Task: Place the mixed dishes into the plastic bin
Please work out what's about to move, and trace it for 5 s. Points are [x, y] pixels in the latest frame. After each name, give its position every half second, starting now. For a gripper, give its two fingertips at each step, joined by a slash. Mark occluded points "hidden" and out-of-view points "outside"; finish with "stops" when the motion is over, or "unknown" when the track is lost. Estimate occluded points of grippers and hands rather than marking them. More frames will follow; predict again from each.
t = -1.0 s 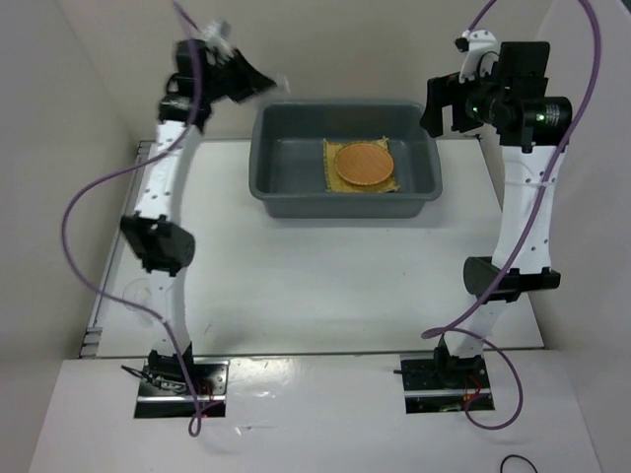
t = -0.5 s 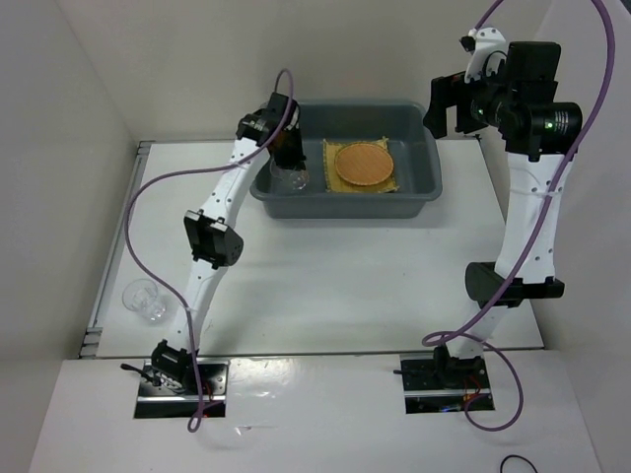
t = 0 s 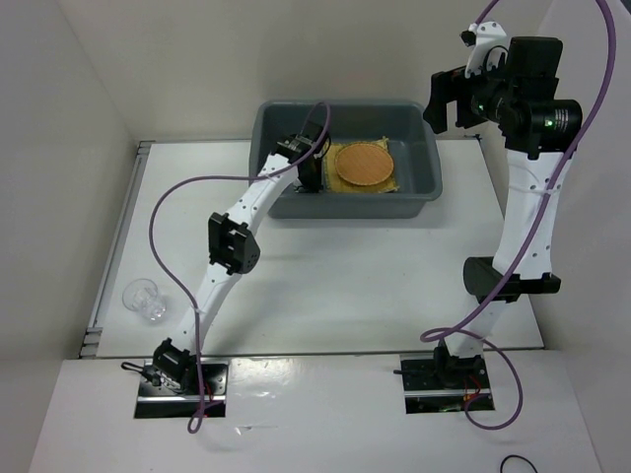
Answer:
clear plastic cup: [145, 300] [145, 300] [145, 300] [145, 300] [145, 300] [146, 287] [148, 169] [272, 83] [294, 153] [296, 166] [296, 167]
robot's left gripper: [311, 198]/[313, 198] [280, 179]/[309, 178] [141, 152]/[176, 125] [130, 280]/[155, 256] [146, 293]/[168, 267] [159, 280]/[159, 280] [144, 154]/[144, 153] [277, 78]/[277, 78] [305, 151]/[306, 151] [304, 162]/[304, 162] [297, 162]/[311, 162]
robot's right gripper: [425, 114]/[463, 101] [423, 113]/[461, 99] [417, 107]/[453, 94] [409, 107]/[443, 95] [408, 106]/[442, 94] [409, 106]/[443, 95] [411, 106]/[446, 95] [422, 104]/[460, 92] [432, 117]/[472, 104] [433, 121]/[473, 108] [429, 119]/[467, 106]

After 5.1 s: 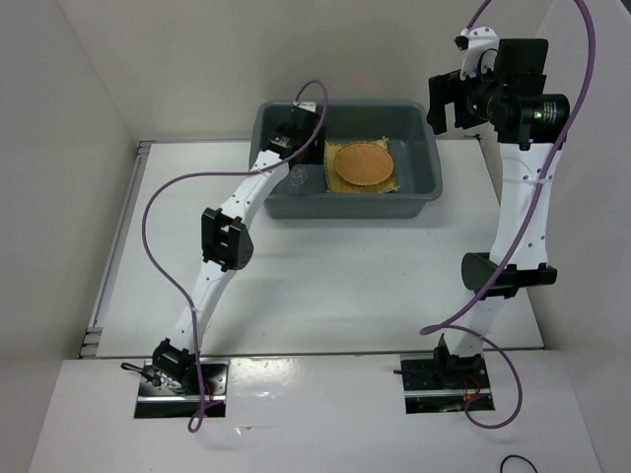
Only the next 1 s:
robot's left gripper: [290, 155]/[316, 156] [251, 99]/[290, 89] [227, 211]/[262, 209]
robot's right gripper: [429, 118]/[468, 105] [438, 110]/[480, 101] [434, 115]/[475, 102]

